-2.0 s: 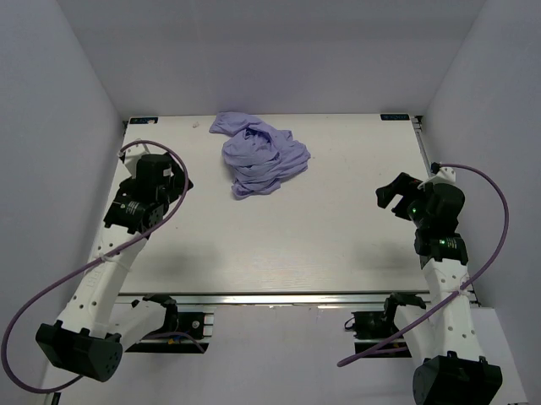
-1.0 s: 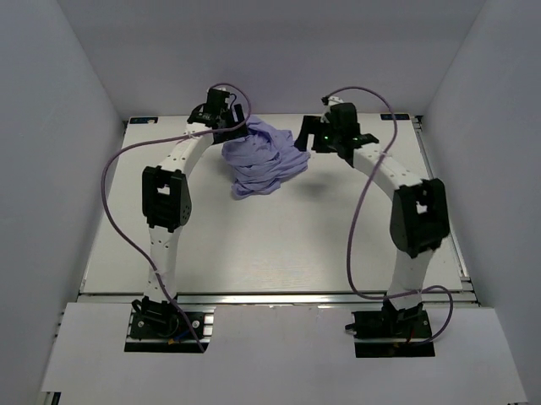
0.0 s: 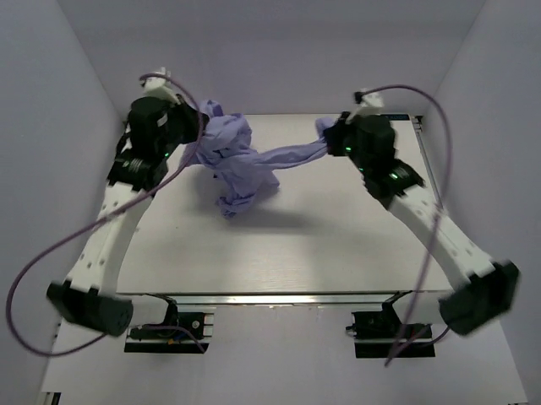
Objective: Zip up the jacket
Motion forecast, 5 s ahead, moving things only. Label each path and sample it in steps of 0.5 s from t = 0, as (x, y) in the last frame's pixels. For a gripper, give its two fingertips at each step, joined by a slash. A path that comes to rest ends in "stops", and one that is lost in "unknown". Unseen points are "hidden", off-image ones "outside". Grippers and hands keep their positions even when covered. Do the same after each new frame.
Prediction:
lavender jacket: (241, 159) (243, 188) (273, 206) (276, 208) (276, 208) (274, 202) (272, 196) (272, 195) (272, 193) (275, 184) (274, 182)
robot's left gripper: (206, 116)/(206, 116) (201, 100)/(201, 100) (222, 155)/(245, 147) (184, 197)/(210, 184) (208, 201)/(218, 197) (232, 138)/(232, 138) (276, 137)/(295, 130) (254, 115)/(278, 109) (240, 227)/(263, 221) (236, 211)/(259, 203) (231, 195)/(256, 192)
robot's right gripper: (325, 132)/(325, 132) (383, 120)/(383, 120) (358, 145)/(381, 153) (306, 213)/(330, 208) (305, 251)/(327, 245) (324, 251)/(324, 251) (326, 239)/(341, 239) (305, 229)/(328, 225) (289, 249)/(311, 245) (324, 226)/(347, 231) (321, 219)/(343, 220)

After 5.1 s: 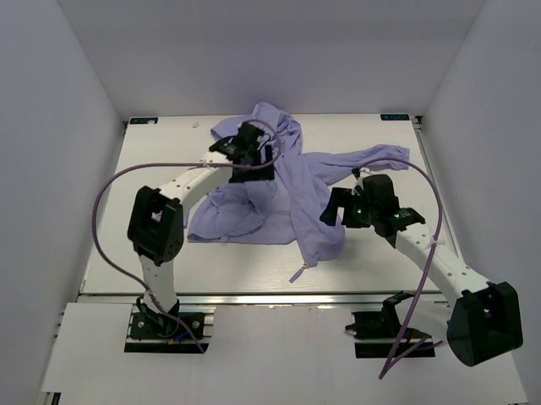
lavender jacket: (274, 182) (274, 182) (274, 182) (274, 182) (274, 182) (274, 182) (274, 182) (274, 182) (273, 185) (271, 199) (270, 202)
robot's left gripper: (242, 181)/(268, 179) (260, 184)/(281, 184) (262, 185)/(273, 185) (269, 185)/(269, 185) (265, 176)/(265, 176) (272, 242)/(277, 244) (252, 187)/(276, 185) (262, 185)/(265, 185) (262, 183)/(262, 183) (269, 264)/(269, 264) (252, 239)/(280, 248)
robot's right gripper: (321, 217)/(343, 218) (325, 218)/(348, 220) (326, 221)/(349, 223) (327, 220)/(351, 222) (328, 222)/(351, 223) (325, 228)/(347, 230) (324, 230)/(347, 231) (326, 232)/(348, 233) (326, 230)/(348, 232) (324, 237)/(346, 238) (315, 244)/(337, 241)

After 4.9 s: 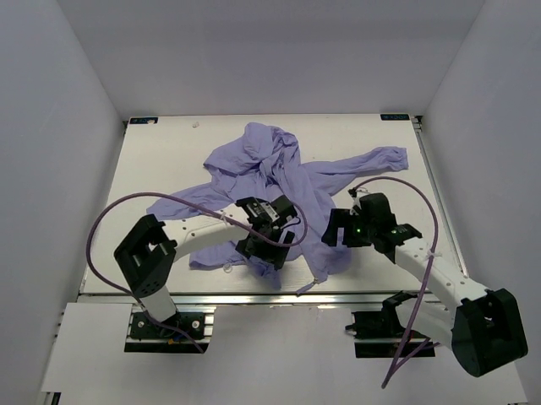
lavender jacket: (270, 202) (270, 202) (270, 200) (272, 196) (272, 196) (275, 197) (276, 198) (276, 198) (278, 188) (279, 179) (279, 179)
robot's left gripper: (250, 257)/(276, 267) (235, 225)/(263, 226) (241, 212)/(266, 212) (242, 198)/(267, 199) (259, 206)/(284, 206) (305, 197)/(330, 198) (278, 196)/(304, 200) (250, 219)/(277, 220) (243, 211)/(268, 210) (237, 201)/(262, 198) (223, 208)/(249, 203)
robot's right gripper: (322, 239)/(344, 239) (309, 251)/(331, 245) (311, 252)/(335, 248) (311, 247)/(335, 244) (311, 246)/(335, 242) (315, 249)/(339, 246) (308, 241)/(330, 235) (307, 255)/(329, 249) (298, 254)/(320, 249) (292, 236)/(315, 231) (295, 244)/(317, 239)

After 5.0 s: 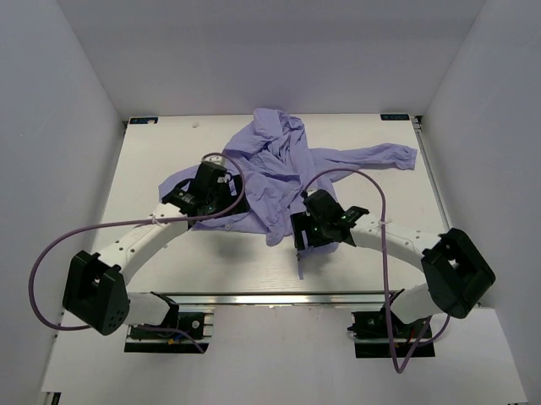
robot's left gripper: (222, 211)/(248, 206) (216, 221)/(242, 215) (214, 222)/(240, 216) (213, 219)/(240, 213) (217, 218)/(242, 212) (217, 218)/(243, 212) (215, 219)/(242, 213) (213, 218)/(239, 211) (242, 232)/(268, 236) (253, 234)/(273, 243) (263, 239)/(271, 242)
robot's right gripper: (296, 245)/(317, 240) (296, 253)/(314, 249) (296, 248)/(309, 246) (294, 250)/(309, 248) (292, 247)/(309, 245) (296, 250)/(310, 249) (296, 246)/(309, 245) (297, 244)/(297, 244) (309, 247)/(309, 247) (321, 243)/(321, 243) (322, 244)/(322, 244)

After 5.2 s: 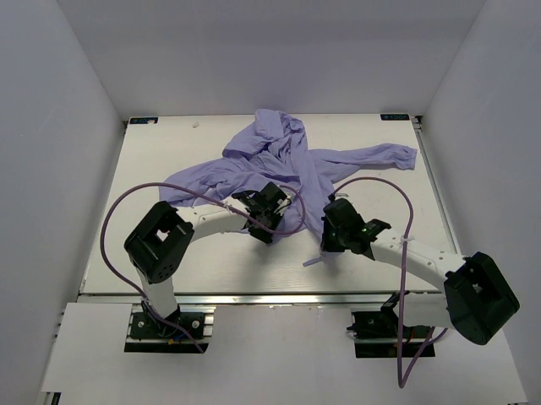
robot's left gripper: (266, 240)/(270, 242) (276, 240)/(276, 240) (290, 221)/(290, 221) (290, 222)/(290, 222) (293, 220)/(293, 220) (294, 218)/(294, 218) (295, 219)/(295, 219) (297, 222)/(297, 222) (300, 225)/(300, 225) (302, 232)/(302, 232) (304, 252)/(304, 252)
robot's right gripper: (322, 245)/(322, 245) (320, 244)/(320, 244) (307, 226)/(307, 226) (307, 223)/(307, 223) (307, 217)/(307, 217) (307, 216)/(307, 216) (308, 215)/(308, 215) (310, 212)/(310, 212) (310, 211)/(310, 211) (308, 212)/(308, 212) (304, 201)/(304, 201)

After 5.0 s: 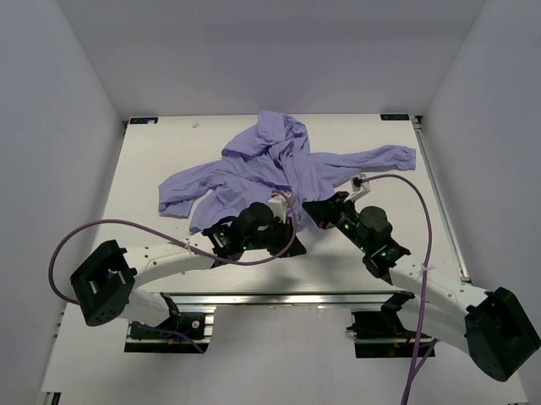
robot's left gripper: (305, 250)/(305, 250) (283, 248)/(305, 251) (276, 239)/(294, 234) (290, 238)/(300, 232) (292, 238)/(300, 234) (296, 238)/(300, 236) (296, 241)/(304, 239) (291, 241)/(305, 238) (300, 239)/(304, 238) stops
robot's right gripper: (304, 202)/(304, 202) (304, 210)/(304, 210) (303, 222)/(303, 222) stops

